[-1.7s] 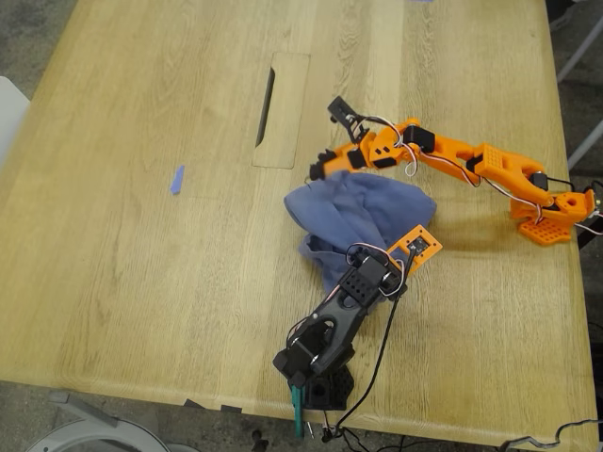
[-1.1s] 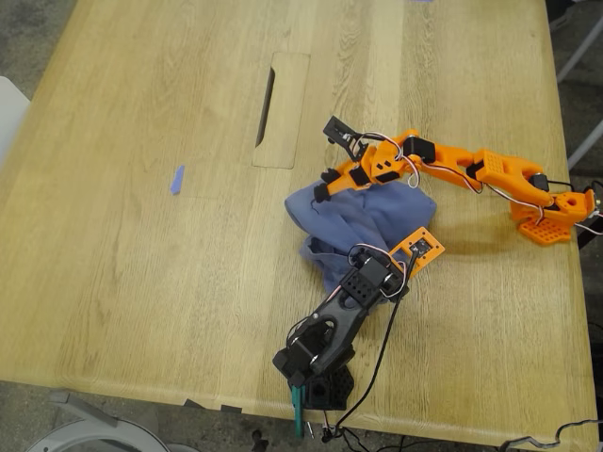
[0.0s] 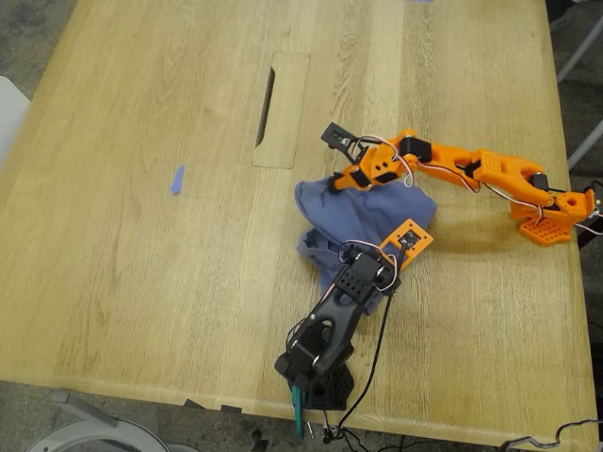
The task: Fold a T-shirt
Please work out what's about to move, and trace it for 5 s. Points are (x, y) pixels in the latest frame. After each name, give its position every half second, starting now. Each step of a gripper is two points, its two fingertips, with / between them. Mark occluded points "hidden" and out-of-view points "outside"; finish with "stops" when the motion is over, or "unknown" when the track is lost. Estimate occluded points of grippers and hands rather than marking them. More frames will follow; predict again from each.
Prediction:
blue T-shirt: (359, 233) (364, 233) (367, 237) (371, 243) (383, 247) (392, 251) (400, 255) (398, 259) (396, 262) stops
left gripper: (377, 285)/(373, 282) (364, 282)/(360, 278) (363, 286)/(359, 283) (376, 300)/(372, 297) (392, 308)/(389, 305) (405, 317)/(402, 313) (417, 325)/(414, 321) (427, 328)/(423, 323) (438, 331)/(435, 326) (444, 321)/(442, 315) (445, 301)/(443, 295)
right gripper: (332, 190)/(330, 185) (364, 187)/(361, 181) (393, 194)/(390, 189) (420, 206)/(416, 203) (447, 220)/(443, 216) (460, 231)/(456, 227) (470, 241)/(466, 237) (469, 246)/(465, 243) (472, 251)/(467, 247) stops

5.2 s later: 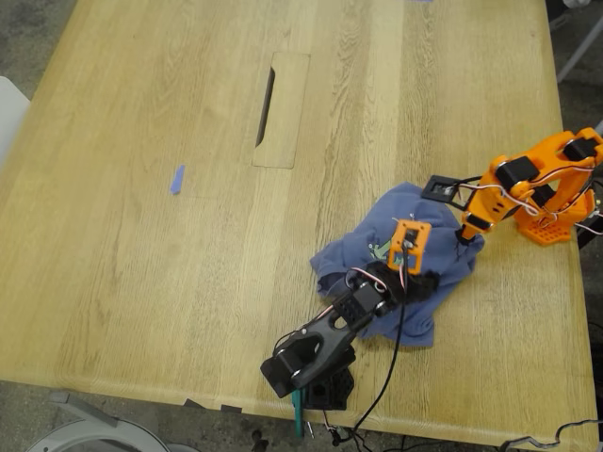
left gripper: (437, 283)/(435, 277) (436, 284)/(434, 278) (429, 281)/(426, 274) (397, 262)/(392, 257) (356, 260)/(349, 258) (365, 256)/(359, 252) (378, 262)/(372, 257) (349, 266)/(343, 264) (311, 275)/(305, 274) (282, 302)/(276, 304) (262, 327)/(256, 331)
right gripper: (464, 244)/(459, 240) (445, 241)/(440, 237) (427, 241)/(422, 237) (418, 250)/(413, 246) (436, 249)/(431, 245) (431, 239)/(427, 235) (425, 244)/(421, 240) (449, 240)/(445, 236) (466, 198)/(462, 192) (488, 142)/(486, 136) (529, 137)/(529, 131)

